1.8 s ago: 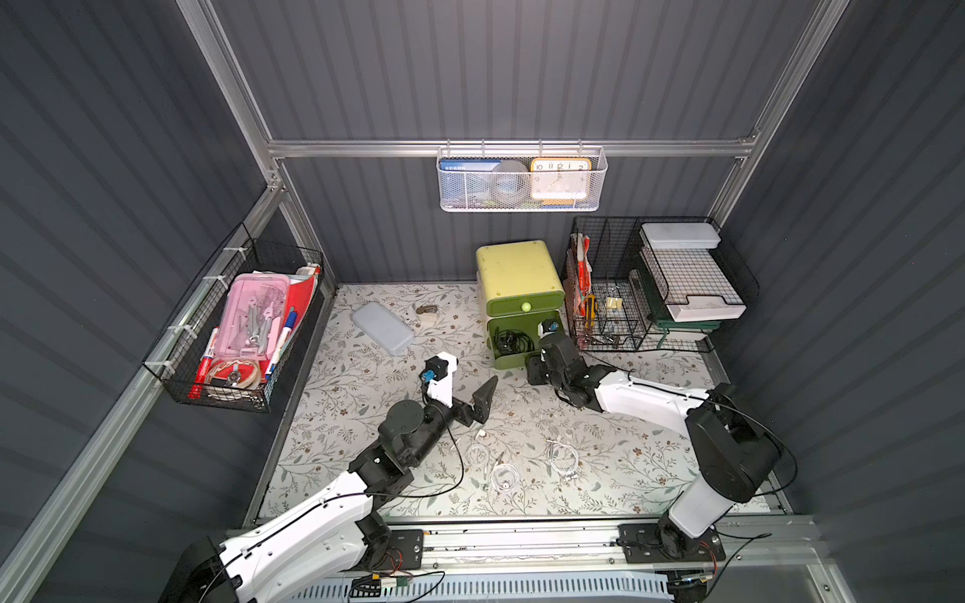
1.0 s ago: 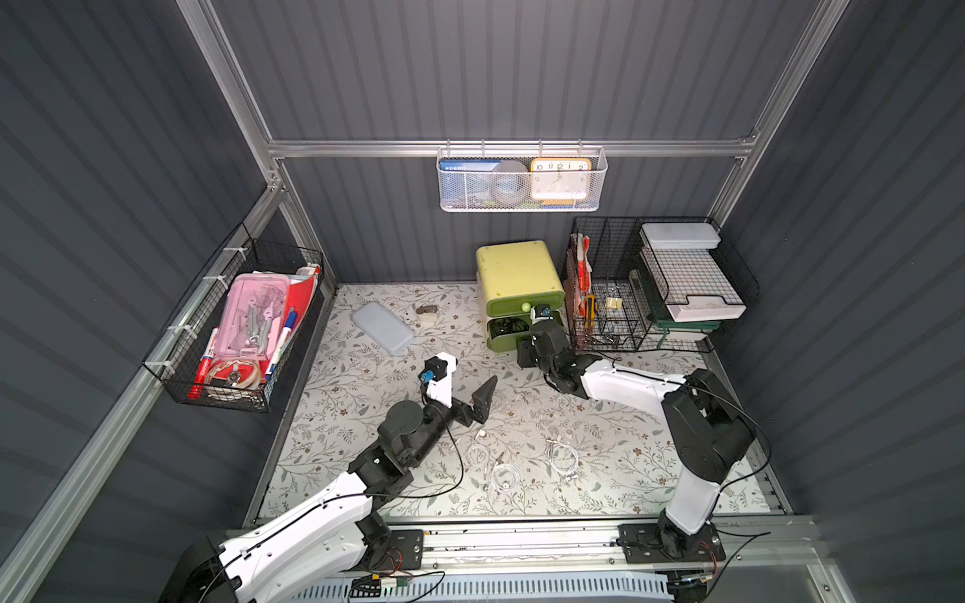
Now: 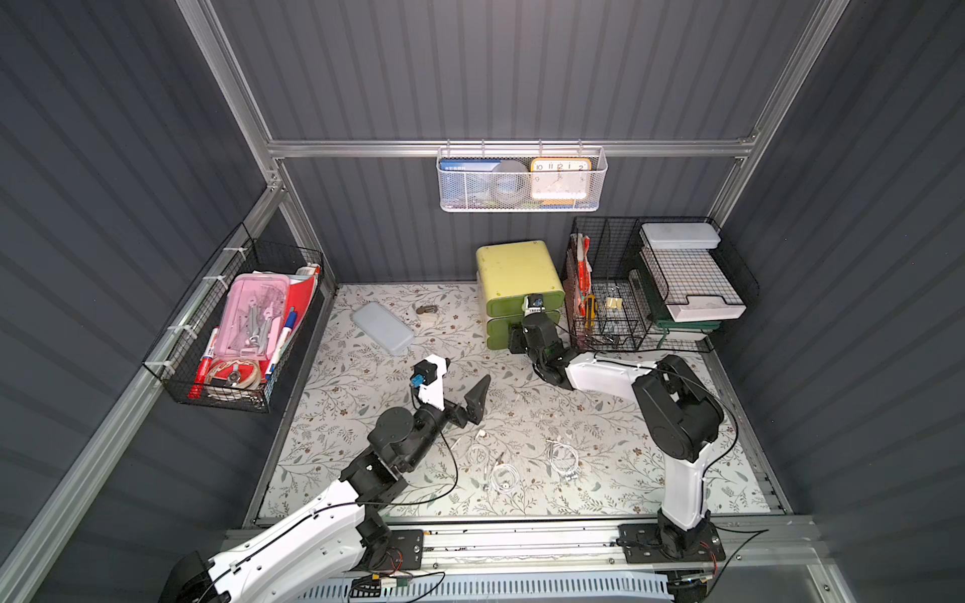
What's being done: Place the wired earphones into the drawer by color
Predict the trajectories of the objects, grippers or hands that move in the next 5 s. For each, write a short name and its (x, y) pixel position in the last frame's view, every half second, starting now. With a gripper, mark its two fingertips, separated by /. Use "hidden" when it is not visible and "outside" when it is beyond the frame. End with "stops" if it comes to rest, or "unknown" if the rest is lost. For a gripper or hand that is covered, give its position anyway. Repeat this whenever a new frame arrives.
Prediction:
robot's left gripper: (449, 359)/(487, 376) (448, 360)/(486, 376) (453, 361)/(490, 378) (476, 358)/(510, 382) (470, 353)/(503, 378) (463, 352)/(497, 376) (462, 352)/(496, 375) (461, 352)/(496, 374) (461, 352)/(495, 374) (460, 352)/(495, 374) (472, 342)/(504, 355)
robot's right gripper: (509, 326)/(527, 324) (507, 322)/(527, 321) (510, 335)/(539, 333) (520, 344)/(542, 351) (518, 344)/(536, 352) (517, 341)/(531, 347) stops

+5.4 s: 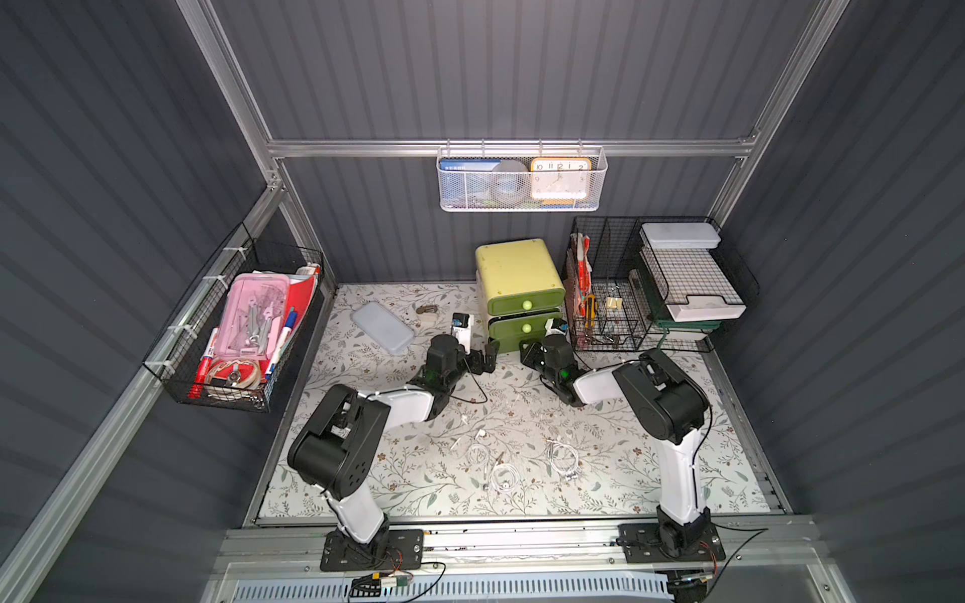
robot's left gripper: (467, 336)/(498, 344) (469, 320)/(499, 327) (471, 313)/(502, 319) (472, 313)/(502, 318) (472, 313)/(502, 318) (471, 313)/(501, 317) (470, 313)/(501, 317) (465, 319)/(496, 323) (458, 323)/(490, 334) (453, 361)/(483, 370) (451, 365)/(481, 375)
robot's right gripper: (520, 343)/(526, 346) (520, 343)/(526, 346) (520, 344)/(526, 346) (521, 346)/(527, 349) (524, 357)/(530, 360) (527, 368)/(533, 370) (528, 374)/(534, 376) (530, 376)/(549, 381) (549, 393)/(581, 395) (571, 427)/(602, 426) (570, 454)/(593, 450)

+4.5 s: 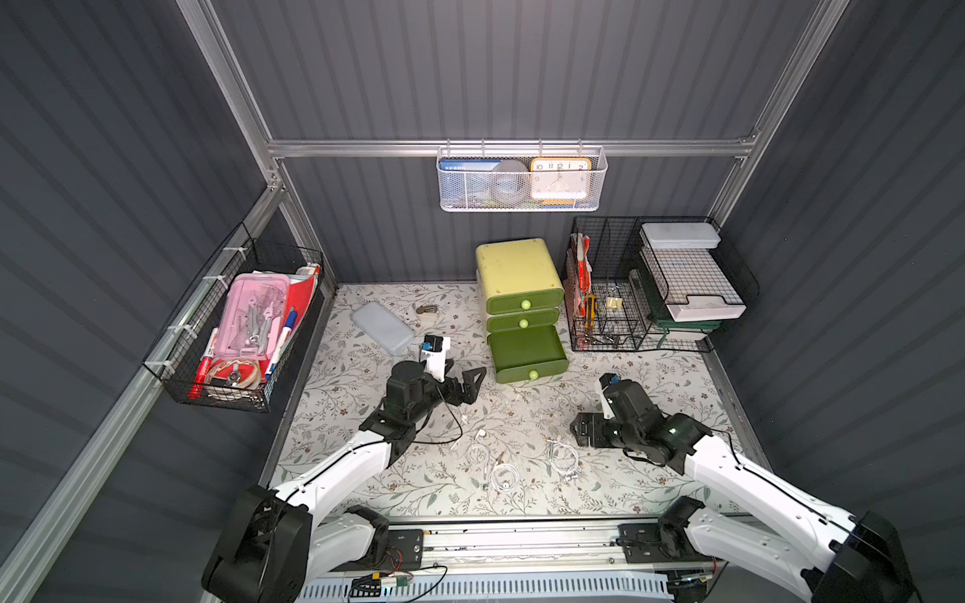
white wired earphones: (562, 458) (562, 458) (562, 458) (562, 458) (562, 458) (565, 448) (565, 420) (552, 383) (538, 349) (528, 340) (530, 346)
robot's right gripper: (571, 427)/(602, 426) (570, 454)/(593, 450) (561, 451)/(581, 446) (566, 454)/(582, 449) (569, 452)/(578, 449) (575, 450)/(577, 449) (574, 413)/(576, 413) (569, 364)/(571, 364) (548, 344)/(549, 344) (536, 337)/(537, 337) (535, 340)/(551, 339)

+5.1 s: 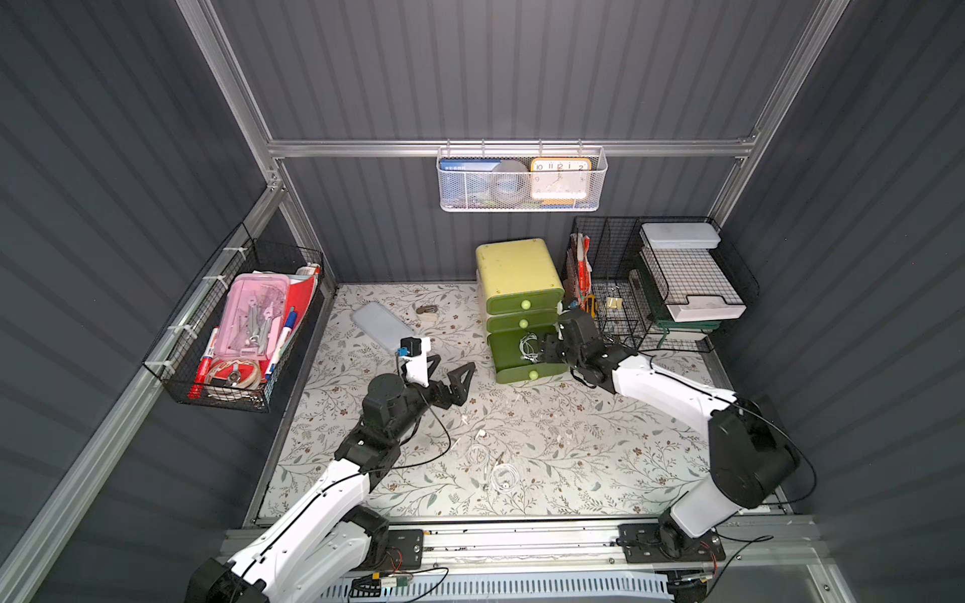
robot's left gripper: (439, 356)/(472, 365) (464, 368)/(497, 370) (482, 400)/(518, 399) (482, 430)/(518, 431) (475, 446)/(508, 449) (470, 450)/(500, 451) (480, 449)/(505, 450) (486, 450)/(504, 450) (482, 452)/(498, 451) (483, 451)/(489, 451) (485, 449)/(486, 448)
robot's right gripper: (538, 339)/(564, 338) (561, 360)/(593, 358) (569, 362)/(600, 363) (575, 364)/(605, 367) stops

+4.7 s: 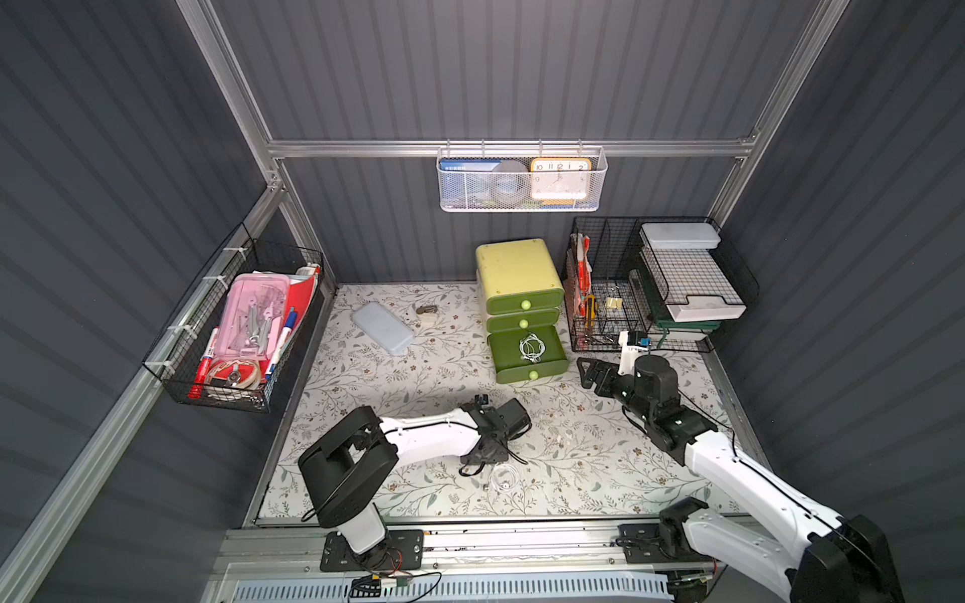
robot's left gripper: (484, 451)/(487, 451) (486, 443)/(487, 443) (494, 418)/(495, 418) (507, 384)/(507, 384) (517, 341)/(518, 341) (518, 332)/(519, 332) (523, 339)/(523, 339) (513, 341)/(525, 342) (492, 344)/(526, 345) (464, 370)/(501, 371) (442, 377)/(479, 373)
robot's right gripper: (579, 360)/(607, 363) (579, 359)/(607, 363) (579, 360)/(607, 363) (580, 359)/(608, 362) (581, 358)/(610, 361) (582, 358)/(611, 362) (583, 358)/(611, 362) (583, 359)/(611, 362) (574, 367)/(602, 368) (522, 423)/(546, 413) (512, 470)/(534, 454)

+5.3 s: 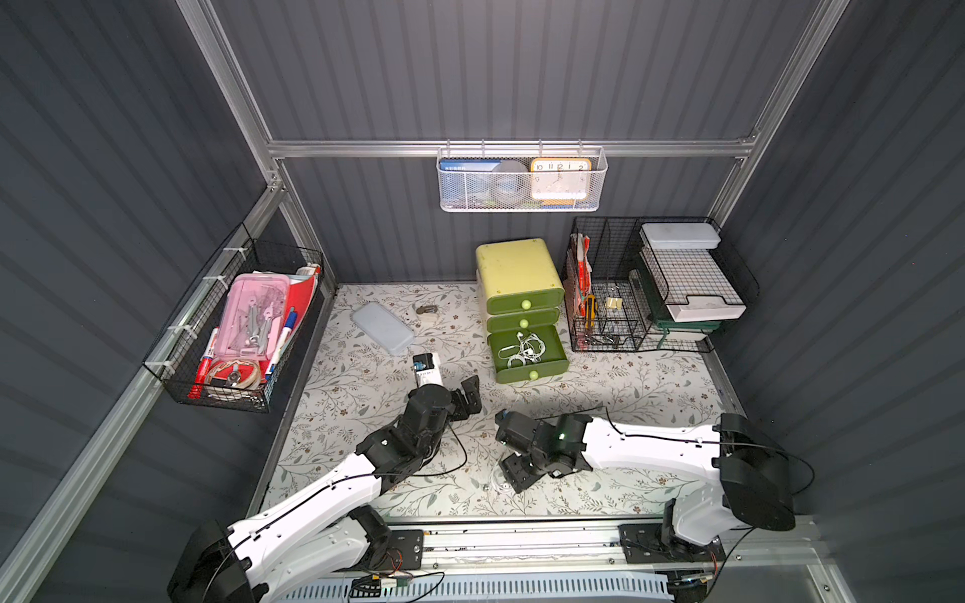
white wired earphones: (504, 478) (504, 478) (504, 478) (504, 478) (504, 478) (507, 472) (516, 454) (533, 410) (542, 355) (531, 343) (521, 347)
robot's left gripper: (438, 382)/(475, 376) (426, 378)/(461, 369) (417, 377)/(452, 366) (415, 379)/(449, 367) (414, 379)/(448, 367) (414, 380)/(448, 368) (414, 381)/(449, 369) (421, 379)/(456, 370) (428, 374)/(464, 369) (434, 369)/(471, 368) (435, 363)/(473, 366)
robot's right gripper: (506, 477)/(527, 459) (503, 474)/(520, 458) (502, 474)/(516, 461) (506, 473)/(515, 464) (511, 469)/(513, 467) (515, 464)/(515, 464) (523, 442)/(523, 442) (543, 400)/(544, 400) (554, 347)/(554, 347) (539, 333)/(539, 333) (527, 342)/(527, 342)

